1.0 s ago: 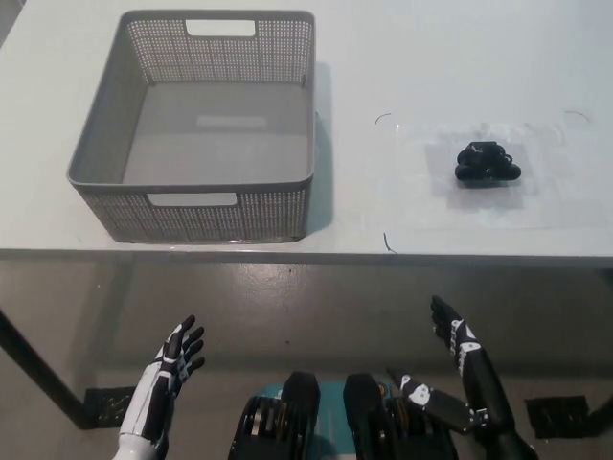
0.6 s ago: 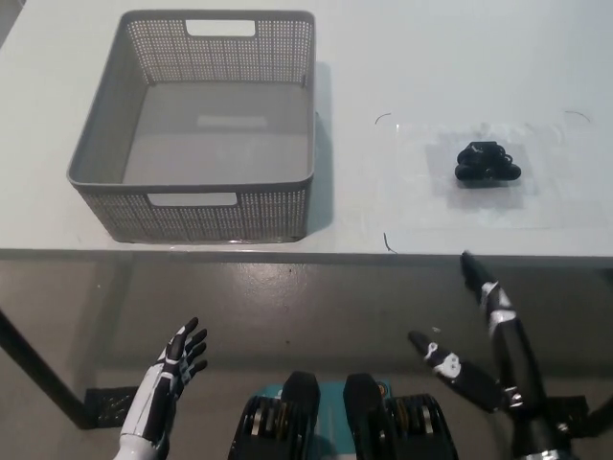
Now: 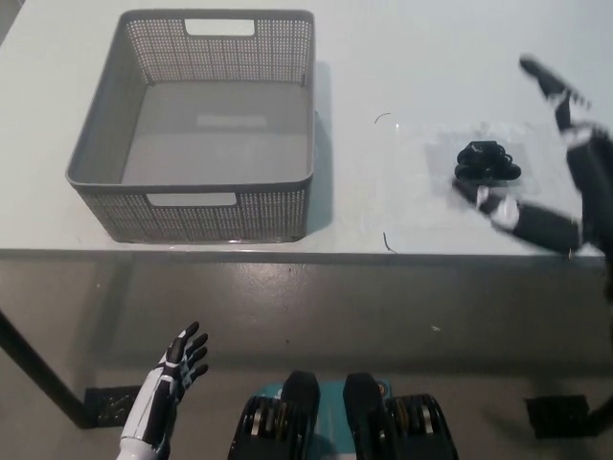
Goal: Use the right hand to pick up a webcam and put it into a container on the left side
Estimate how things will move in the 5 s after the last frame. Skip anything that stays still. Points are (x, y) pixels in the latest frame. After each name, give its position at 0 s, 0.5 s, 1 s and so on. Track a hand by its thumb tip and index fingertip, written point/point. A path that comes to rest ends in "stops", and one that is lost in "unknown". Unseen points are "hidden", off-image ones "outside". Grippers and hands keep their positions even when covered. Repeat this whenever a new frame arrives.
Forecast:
black webcam: (488, 163) (488, 163) (488, 163) (488, 163) (488, 163) (487, 164) (485, 166) (490, 163) (508, 149) (517, 133) hidden
left robot hand: (180, 339)/(196, 324) (181, 346)/(196, 331) (181, 352)/(196, 337) (181, 352)/(197, 337) (182, 353)/(198, 337) (183, 352)/(201, 337) (185, 349)/(203, 334) (184, 338)/(202, 323) (184, 324)/(202, 307) stops
right robot hand: (455, 183)/(523, 61) (423, 67)/(475, 4) (441, 88)/(473, 26) (453, 130)/(484, 79) (454, 145)/(485, 98) (453, 170)/(485, 126) (451, 178)/(481, 137) (461, 171)/(479, 138) (485, 159)/(484, 140) (489, 109)/(494, 87) (484, 1)/(492, 0)

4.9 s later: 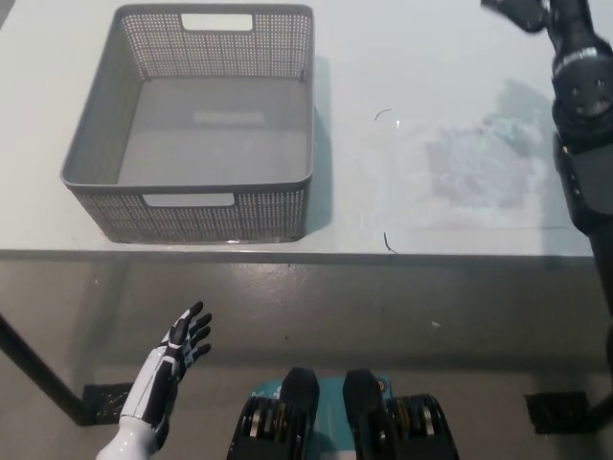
black webcam: hidden hidden (194, 15) (211, 71) (241, 141) (251, 182) (273, 183) stops
left robot hand: (183, 320)/(201, 304) (185, 323)/(203, 307) (198, 329)/(215, 311) (220, 330)/(229, 307) (242, 330)/(243, 301) (254, 333)/(256, 305) (258, 337)/(259, 307) (264, 344)/(263, 315) (246, 340)/(252, 317) (221, 343)/(233, 318) (209, 353)/(225, 328)
right robot hand: (484, 1)/(492, 0) outside (167, 9)/(171, 0) (187, 68)/(187, 56) (215, 131)/(219, 110) (195, 131)/(231, 80) (183, 94)/(232, 30) outside (410, 76)/(484, 0) (447, 283)/(515, 199) (428, 408)/(480, 330)

